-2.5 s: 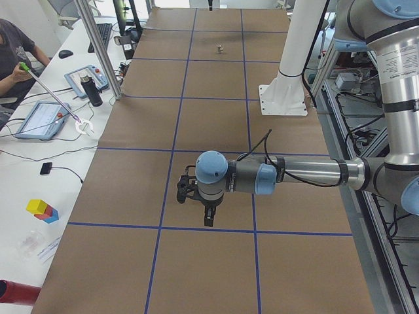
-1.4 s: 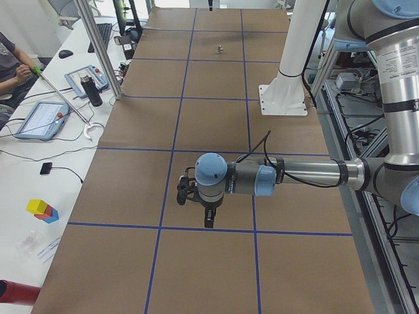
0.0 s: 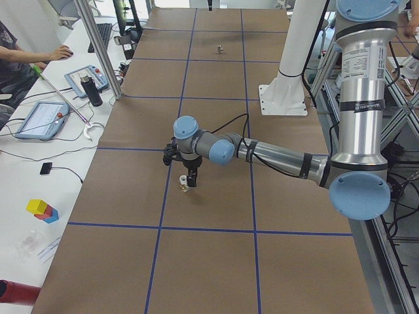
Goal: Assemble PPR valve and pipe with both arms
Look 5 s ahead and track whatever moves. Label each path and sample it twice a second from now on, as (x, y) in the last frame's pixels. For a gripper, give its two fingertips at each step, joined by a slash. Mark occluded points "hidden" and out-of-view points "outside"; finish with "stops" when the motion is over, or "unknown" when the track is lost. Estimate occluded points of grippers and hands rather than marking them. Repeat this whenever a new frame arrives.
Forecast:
white and brass PPR valve: (185, 183) (185, 183) (185, 183) (185, 183) (185, 183) (185, 183) (185, 183) (185, 183) (181, 167) (180, 143) (189, 123)
robot's left gripper: (194, 186)/(198, 168) (188, 182)/(191, 166) (185, 186)/(189, 170) (185, 187)/(189, 172) (185, 185)/(188, 173) (185, 185)/(188, 173) (185, 185)/(188, 174) (185, 183)/(187, 177) (182, 174)/(183, 167) (183, 137)/(184, 131) (201, 105)/(201, 100)

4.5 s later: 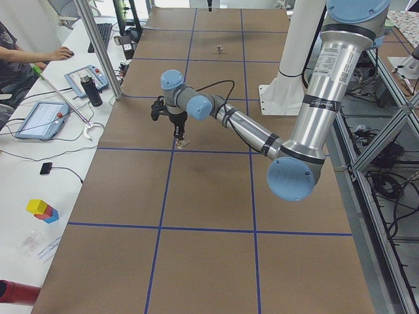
white and brass PPR valve: (181, 140) (190, 122) (200, 103) (206, 90) (205, 91) (203, 92) stops
robot's left gripper: (184, 134)/(185, 128) (202, 103)/(202, 98) (211, 91)/(210, 87) (208, 88)/(207, 84) (206, 88)/(205, 84) (205, 90)/(204, 86) (205, 90)/(203, 86) (205, 90)/(203, 86) (204, 90)/(203, 86) (205, 91)/(202, 84) (207, 90)/(204, 80)

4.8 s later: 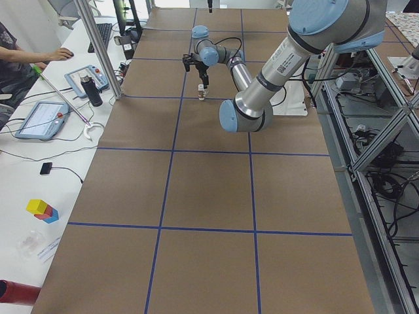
robot's left gripper: (205, 89)/(202, 79) (211, 100)/(209, 88) (214, 114)/(214, 102) (210, 130)/(212, 116) (209, 139)/(211, 125) (208, 141)/(210, 127) stops
robot's right gripper: (212, 13)/(212, 8) (208, 15)/(208, 11) (206, 22)/(207, 17) (212, 34)/(213, 29) (216, 41)/(217, 37) (217, 44)/(218, 39) (218, 47)/(219, 42) (219, 49)/(220, 44) stops

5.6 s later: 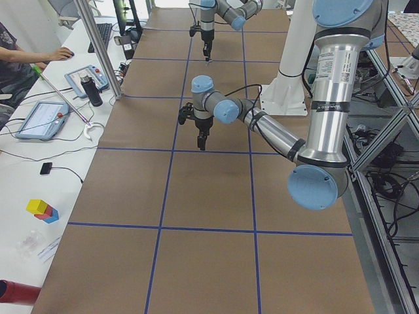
small metal pipe fitting: (208, 61) (205, 70) (203, 79) (203, 79) (203, 80) stops
robot's left gripper: (203, 149)/(207, 135) (197, 163)/(204, 149) stops
robot's right gripper: (208, 61)/(209, 59) (201, 75)/(203, 73) (201, 79)/(203, 77) (201, 80)/(203, 78) (201, 81)/(203, 79) stops

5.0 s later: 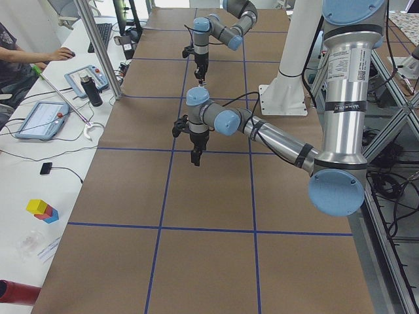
robot's left gripper: (197, 165)/(204, 151) (197, 165)/(204, 151) (197, 165)/(203, 151) (194, 168)/(201, 153) (188, 189)/(197, 172) (187, 203)/(195, 183) (189, 209)/(195, 188) (191, 220)/(195, 198) (191, 218)/(196, 196) (194, 217)/(198, 194) (200, 206)/(204, 184)
robot's right gripper: (200, 84)/(202, 81) (199, 84)/(203, 80) (198, 82)/(204, 76) (203, 65)/(209, 59) (208, 47)/(210, 41) (211, 24)/(212, 19) (211, 14)/(211, 9) (209, 12)/(210, 7) stops

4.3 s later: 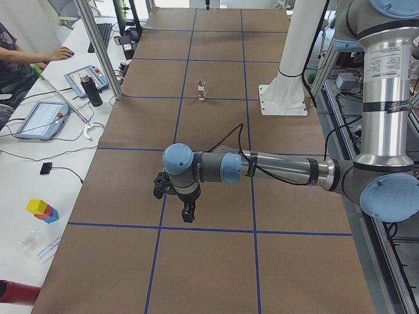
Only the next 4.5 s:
robot's left gripper: (192, 219)/(197, 196) (195, 209)/(200, 186) (201, 207)/(204, 185) (201, 216)/(204, 193) (202, 218)/(205, 195) (201, 217)/(204, 195) (201, 219)/(204, 197) (204, 226)/(205, 202) stops

